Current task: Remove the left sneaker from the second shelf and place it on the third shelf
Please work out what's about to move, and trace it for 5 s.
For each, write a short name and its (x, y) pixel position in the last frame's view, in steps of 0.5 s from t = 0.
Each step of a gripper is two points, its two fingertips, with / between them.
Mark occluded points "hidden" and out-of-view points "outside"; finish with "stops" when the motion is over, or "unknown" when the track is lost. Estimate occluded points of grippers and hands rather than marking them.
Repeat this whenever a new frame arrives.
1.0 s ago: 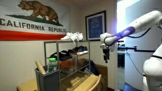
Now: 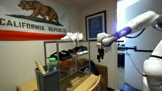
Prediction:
black sneaker with orange laces: (77, 51) (77, 51) (77, 51) (77, 51) (77, 51) (77, 51) (77, 51) (77, 51) (78, 52) (81, 51) (86, 52)
gripper: (102, 59)/(99, 62) (93, 55)/(89, 57) (89, 49)/(84, 50) (87, 48)/(81, 48) (86, 47)/(81, 47) (87, 48)/(81, 47) (85, 48)/(81, 48) (84, 49)/(83, 49) (85, 49)/(84, 49) (87, 47)/(86, 47) (94, 44)/(93, 44)

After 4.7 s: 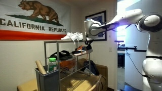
black sneaker with orange laces: (83, 51) (89, 53) (96, 56) (101, 58) (95, 61) (89, 64) (84, 64) (81, 64) (80, 64) stops
gripper: (89, 45)/(89, 46) (98, 44)/(97, 44) (105, 46)/(104, 46) (107, 52)/(106, 52) (102, 55)/(101, 56) (96, 59)/(95, 59) (91, 60)/(90, 60) (87, 60)/(86, 60) (86, 61)/(85, 61) (87, 60)/(83, 60) (89, 58)/(83, 58)

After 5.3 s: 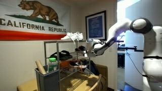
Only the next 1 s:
gripper: (90, 57)/(85, 57) (96, 55)/(90, 56) (97, 53)/(92, 55)

